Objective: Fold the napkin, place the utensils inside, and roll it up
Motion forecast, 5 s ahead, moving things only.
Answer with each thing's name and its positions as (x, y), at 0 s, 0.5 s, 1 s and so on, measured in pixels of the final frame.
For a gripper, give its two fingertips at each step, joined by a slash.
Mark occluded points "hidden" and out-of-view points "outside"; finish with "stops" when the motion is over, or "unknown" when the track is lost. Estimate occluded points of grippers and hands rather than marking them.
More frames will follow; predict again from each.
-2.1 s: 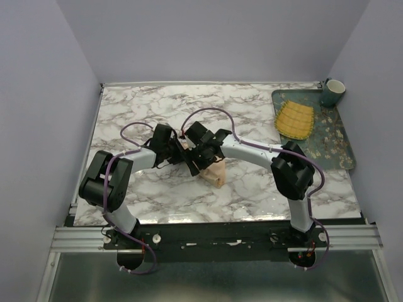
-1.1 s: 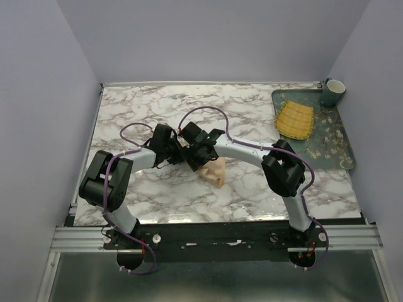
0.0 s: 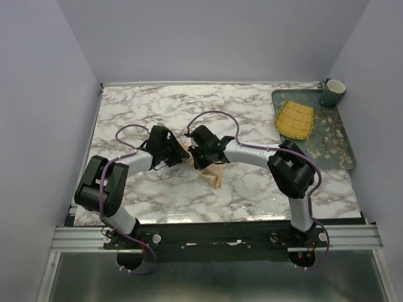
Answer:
robot's right gripper: (198, 166)/(198, 166) (201, 165)/(201, 165) (201, 168)/(201, 168) (203, 166)/(207, 165) (202, 167)/(210, 161) (199, 166)/(205, 162) (200, 174)/(208, 168) (203, 173)/(209, 168) (205, 167)/(205, 167) (200, 168)/(201, 168) (202, 170)/(202, 170)

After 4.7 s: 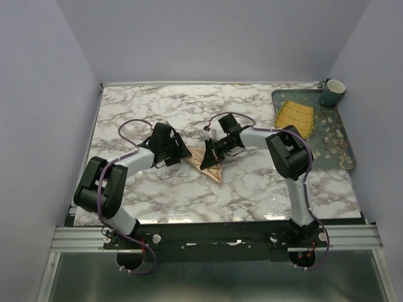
robot's left gripper: (181, 160)/(191, 154) (186, 157)/(191, 154) (188, 156)/(191, 154) (189, 155)/(192, 154) (189, 155)/(192, 154) (180, 157)/(189, 153) (181, 157)/(191, 153) (188, 156)/(197, 151) stops
robot's right gripper: (201, 169)/(202, 169) (203, 168)/(204, 169) (199, 165)/(207, 160) (196, 173)/(205, 165) (199, 172)/(206, 166) (200, 169)/(202, 168) (203, 164)/(204, 164) (202, 164)/(205, 165) (206, 158)/(214, 155) (199, 165)/(208, 158) (198, 170)/(209, 161)

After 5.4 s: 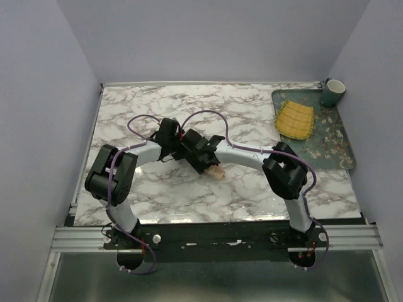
robot's left gripper: (189, 155)/(196, 151) (187, 155)/(196, 150) (179, 148)/(190, 143) (183, 154)/(193, 149) (183, 152)/(192, 148) (175, 149)/(184, 144) (169, 150)/(178, 144) (169, 149)/(178, 143) (171, 151)/(180, 145) (175, 154)/(183, 148) (184, 153)/(192, 148)
robot's right gripper: (201, 169)/(212, 159) (203, 167)/(208, 163) (205, 160)/(209, 159) (204, 163)/(208, 163) (208, 159)/(219, 156) (195, 168)/(211, 158) (197, 168)/(213, 157) (199, 168)/(212, 159) (201, 168)/(210, 161) (204, 165)/(211, 162) (204, 162)/(210, 162)

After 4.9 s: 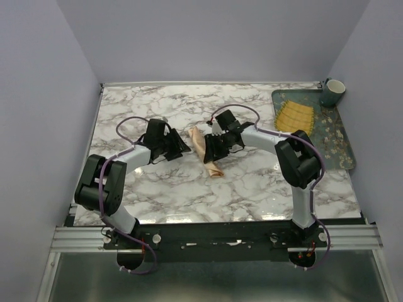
peach cloth napkin: (205, 152) (206, 153) (208, 155) (208, 155) (208, 155) (208, 155) (208, 155) (209, 155) (211, 155) (215, 152) (220, 148)
robot's left gripper: (183, 154)/(190, 149) (191, 151)/(197, 147) (196, 152)/(202, 148) (178, 144)/(186, 138) (160, 142)/(168, 135) (155, 141)/(163, 134) (154, 141)/(163, 134) (154, 141)/(162, 133) (155, 140)/(164, 134) (171, 147)/(178, 142) (205, 146)/(207, 145)
robot's right gripper: (204, 162)/(210, 161) (208, 160)/(213, 161) (210, 159)/(215, 161) (206, 156)/(221, 150) (199, 158)/(214, 148) (199, 160)/(212, 150) (199, 160)/(211, 151) (202, 158)/(211, 151) (205, 157)/(209, 154) (212, 151)/(215, 151) (218, 148)/(221, 149)

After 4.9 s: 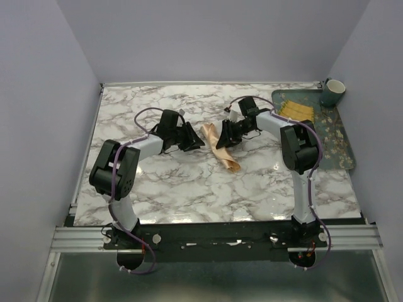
peach cloth napkin: (220, 148) (220, 149) (218, 150) (218, 150) (218, 150) (218, 150) (219, 149) (220, 147) (222, 145) (224, 143) (227, 139)
robot's left gripper: (200, 146)/(203, 143) (212, 145)/(212, 145) (209, 151)/(210, 151) (207, 155)/(207, 155) (193, 153)/(195, 152) (188, 153)/(190, 152) (190, 151)/(192, 150) (207, 146)/(207, 146) (211, 151)/(211, 151) (216, 145)/(216, 145) (219, 139)/(220, 139)
robot's right gripper: (216, 148)/(219, 149) (218, 148)/(222, 149) (214, 149)/(222, 149) (212, 150)/(226, 145) (214, 167)/(229, 155) (217, 167)/(231, 156) (221, 163)/(230, 156) (222, 160)/(228, 156) (222, 158)/(229, 154) (224, 155)/(229, 153) (225, 151)/(230, 150)

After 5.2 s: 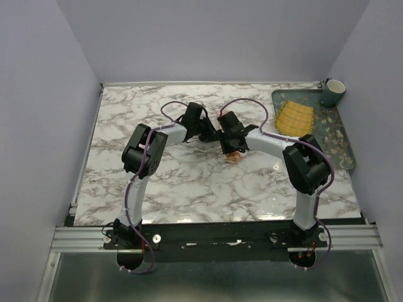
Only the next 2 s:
robot's left gripper: (220, 138)/(220, 138) (212, 139)/(217, 136) (202, 140)/(208, 136) (200, 133)/(206, 131) (193, 106)/(202, 108)
robot's right gripper: (225, 150)/(230, 149) (219, 152)/(232, 148) (216, 145)/(232, 140) (235, 143)/(252, 139) (276, 128)/(299, 127)

